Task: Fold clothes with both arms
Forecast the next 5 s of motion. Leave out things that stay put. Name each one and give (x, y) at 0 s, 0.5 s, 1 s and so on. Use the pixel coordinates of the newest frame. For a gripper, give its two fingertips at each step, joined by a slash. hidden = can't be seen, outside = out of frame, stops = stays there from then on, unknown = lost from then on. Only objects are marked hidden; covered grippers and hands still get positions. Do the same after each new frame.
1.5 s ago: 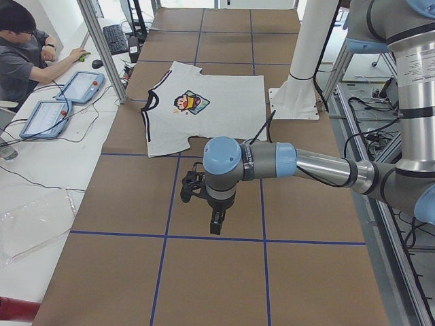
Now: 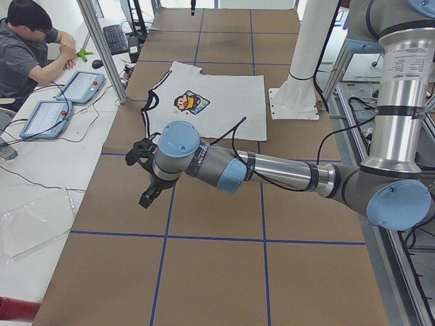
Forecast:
robot's right gripper: (193, 17)/(194, 11) (175, 41)/(177, 35) (168, 55)/(171, 50) (170, 66)/(173, 61) (171, 66)/(173, 61) (173, 65)/(175, 60) (174, 64)/(175, 61) (175, 65)/(176, 62) (175, 64)/(175, 63) (172, 62)/(172, 62) (164, 67)/(164, 67)

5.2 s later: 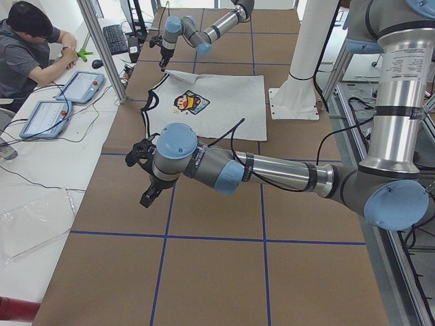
robot's left gripper: (149, 202)/(166, 181) (149, 202)/(166, 181) (147, 200)/(164, 180) (141, 179)/(158, 161) (138, 154)/(151, 137) (142, 156)/(149, 139) (146, 158)/(150, 142) (151, 157)/(153, 143) (153, 157)/(155, 144) (154, 156)/(155, 147) (154, 156)/(155, 148)
robot's right gripper: (163, 72)/(163, 72) (164, 79)/(164, 79) (160, 79)/(164, 73) (156, 52)/(160, 43) (169, 26)/(170, 20) (178, 24)/(178, 18) stops

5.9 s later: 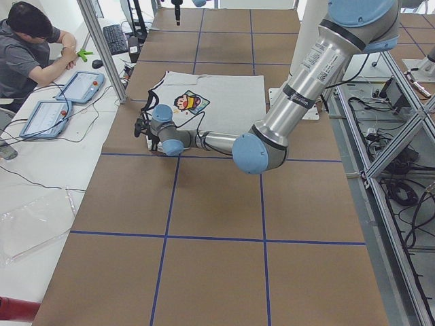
robot's left gripper: (154, 146)/(154, 146) (155, 132)/(155, 131) (161, 117)/(161, 117) (162, 113)/(162, 112) (165, 113)/(166, 104) (180, 117)/(183, 104) (203, 120)/(206, 105) (230, 126)/(231, 111) (251, 137)/(250, 122) (262, 141)/(261, 127) (264, 141)/(263, 130)
robot's right gripper: (179, 26)/(179, 20) (179, 26)/(179, 20) (179, 26)/(179, 20) (179, 27)/(179, 20) (179, 27)/(179, 21) (182, 32)/(183, 26) (207, 40)/(210, 35) (237, 55)/(240, 50) (250, 64)/(253, 60) stops

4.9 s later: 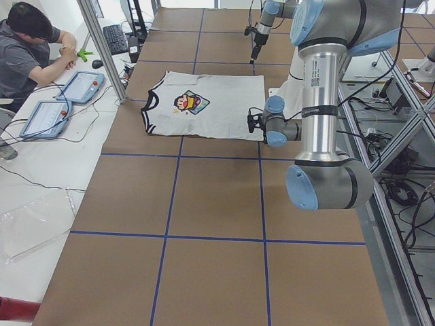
robot's left gripper: (264, 141)/(263, 130) (264, 139)/(263, 133) (264, 138)/(264, 136) (266, 143)/(265, 136) (267, 143)/(266, 137) (266, 141)/(266, 136) (266, 140)/(265, 136) (265, 140)/(265, 137) (264, 134)/(264, 134) (263, 121)/(263, 120) (261, 117)/(261, 117)
robot's right gripper: (251, 65)/(255, 60) (251, 65)/(254, 60) (251, 65)/(255, 60) (252, 65)/(255, 60) (252, 65)/(255, 60) (252, 65)/(255, 61) (252, 65)/(255, 60) (252, 65)/(255, 61) (253, 65)/(256, 61) (254, 66)/(258, 62) (256, 71)/(259, 68)

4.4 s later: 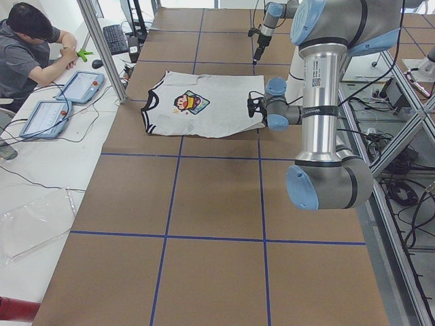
white printed t-shirt: (205, 105) (204, 104) (204, 104) (203, 103) (203, 103) (203, 103) (203, 103) (203, 103) (203, 102) (203, 101) (211, 98)
robot's left gripper: (263, 122)/(263, 122) (261, 118)/(261, 118) (261, 115)/(261, 114) (261, 113)/(261, 113) (261, 114)/(261, 113) (261, 114)/(261, 113) (261, 114)/(261, 113) (261, 114)/(261, 114) (261, 114)/(261, 113) (262, 112)/(262, 111) (270, 97)/(270, 96)
robot's right gripper: (254, 66)/(257, 61) (255, 70)/(259, 66) (259, 74)/(262, 71) (261, 77)/(263, 74) (262, 77)/(263, 75) (262, 77)/(263, 75) (262, 78)/(263, 77) (262, 79)/(263, 77) (262, 78)/(263, 77) (262, 75)/(262, 75) (265, 52)/(265, 52)

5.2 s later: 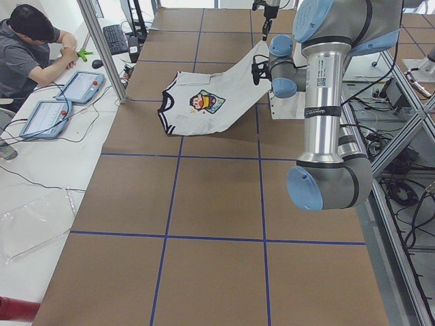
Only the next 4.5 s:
white printed t-shirt: (215, 96) (207, 96) (199, 97) (195, 99) (193, 101) stops
robot's left gripper: (272, 90)/(272, 90) (240, 90)/(240, 90) (201, 99)/(202, 99) (186, 104)/(186, 103) (173, 114)/(173, 114) (169, 123)/(169, 122) (169, 126)/(169, 126) (170, 128)/(172, 121) (181, 132)/(187, 118) (206, 137)/(210, 122)
robot's right gripper: (264, 42)/(264, 42) (245, 39)/(245, 39) (213, 38)/(213, 38) (190, 44)/(191, 44) (179, 53)/(180, 53) (179, 63)/(179, 63) (182, 68)/(182, 68) (179, 66)/(181, 62) (176, 60)/(180, 52) (176, 59)/(180, 51)

